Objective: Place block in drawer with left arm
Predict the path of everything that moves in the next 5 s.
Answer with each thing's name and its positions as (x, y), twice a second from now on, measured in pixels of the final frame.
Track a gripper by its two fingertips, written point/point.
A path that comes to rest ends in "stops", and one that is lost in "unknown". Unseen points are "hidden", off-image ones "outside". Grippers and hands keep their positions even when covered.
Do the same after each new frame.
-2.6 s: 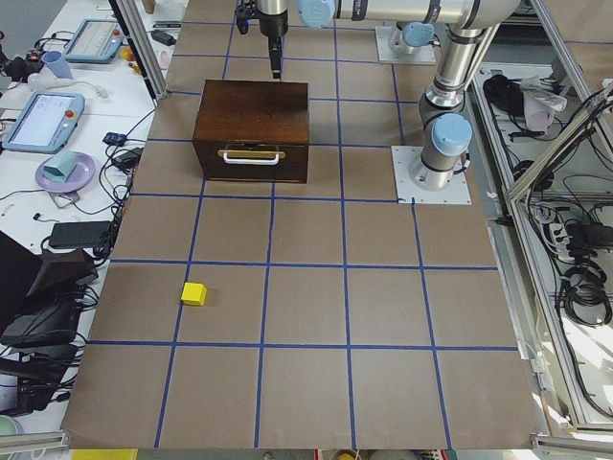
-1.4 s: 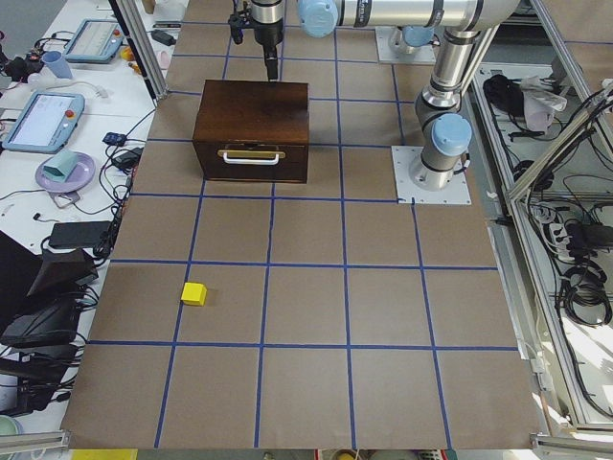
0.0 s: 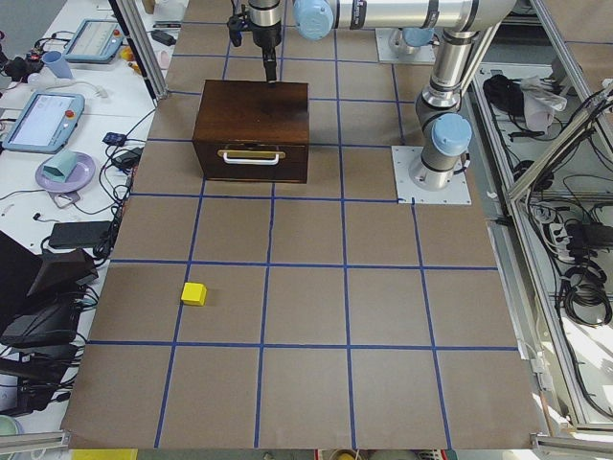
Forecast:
robot's left gripper: (272, 88)/(270, 68) (270, 90)/(269, 70) (268, 99)/(267, 77) (263, 106)/(263, 84) (258, 122)/(260, 99) (253, 146)/(256, 120) (247, 165)/(251, 138) (244, 177)/(249, 149) (244, 185)/(248, 157) (249, 186)/(251, 158) (250, 188)/(252, 160)

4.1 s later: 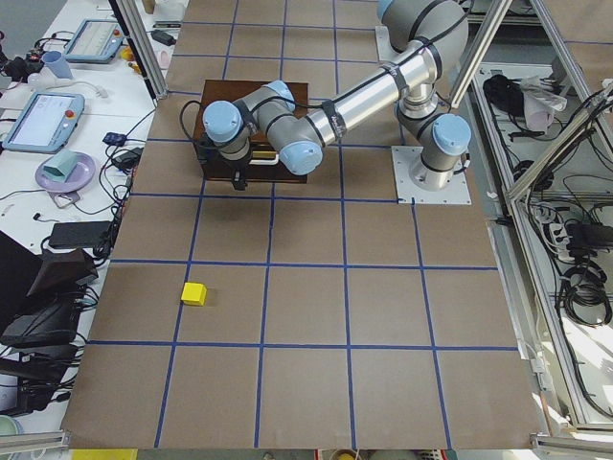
robot's left gripper: (245, 185)/(248, 157) (250, 186)/(252, 159) (250, 188)/(252, 161) (251, 188)/(252, 161) (251, 187)/(250, 160) (250, 188)/(250, 161) (247, 194)/(247, 167) (246, 198)/(248, 172) (246, 201)/(248, 175) (244, 204)/(247, 178) (243, 206)/(246, 180)

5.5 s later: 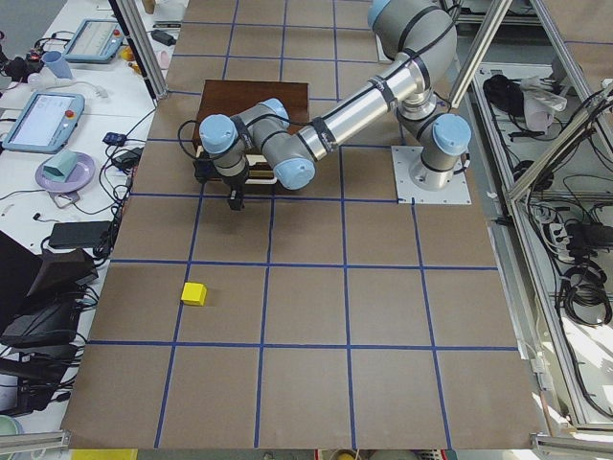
robot's left gripper: (242, 207)/(246, 181) (241, 212)/(246, 186) (241, 218)/(246, 192) (239, 218)/(245, 192) (238, 217)/(244, 191) (231, 229)/(237, 201) (221, 249)/(227, 221) (211, 274)/(219, 245) (199, 294)/(208, 265) (191, 303)/(203, 275) (189, 308)/(201, 281)

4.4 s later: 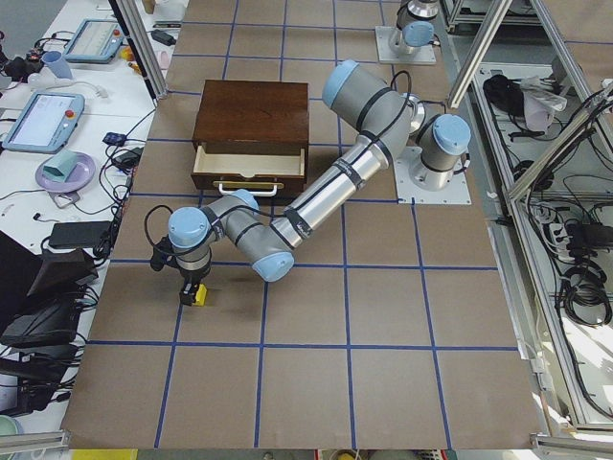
yellow block: (193, 294) (194, 295) (194, 296) (193, 293) (197, 269) (204, 237) (210, 208) (215, 179) (220, 152) (225, 156) (230, 160)
robot's left gripper: (193, 301)/(204, 273) (190, 307)/(201, 280) (188, 308)/(199, 285) (189, 303)/(196, 287) (190, 283)/(198, 267) (199, 250)/(206, 233) (206, 206)/(211, 189) (211, 171)/(213, 155) (220, 161)/(220, 146) (225, 165)/(226, 151) (231, 172)/(231, 157)

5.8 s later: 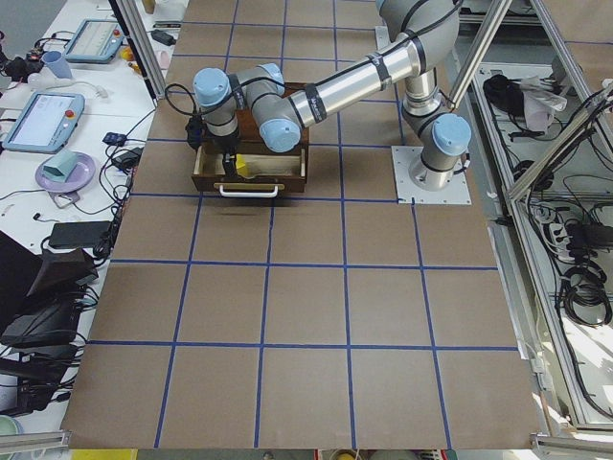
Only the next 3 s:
robot's left gripper: (234, 175)/(235, 151) (236, 167)/(236, 143) (240, 149)/(240, 125) (244, 122)/(244, 99) (249, 98)/(249, 77) (261, 85)/(262, 66) (273, 82)/(273, 63)

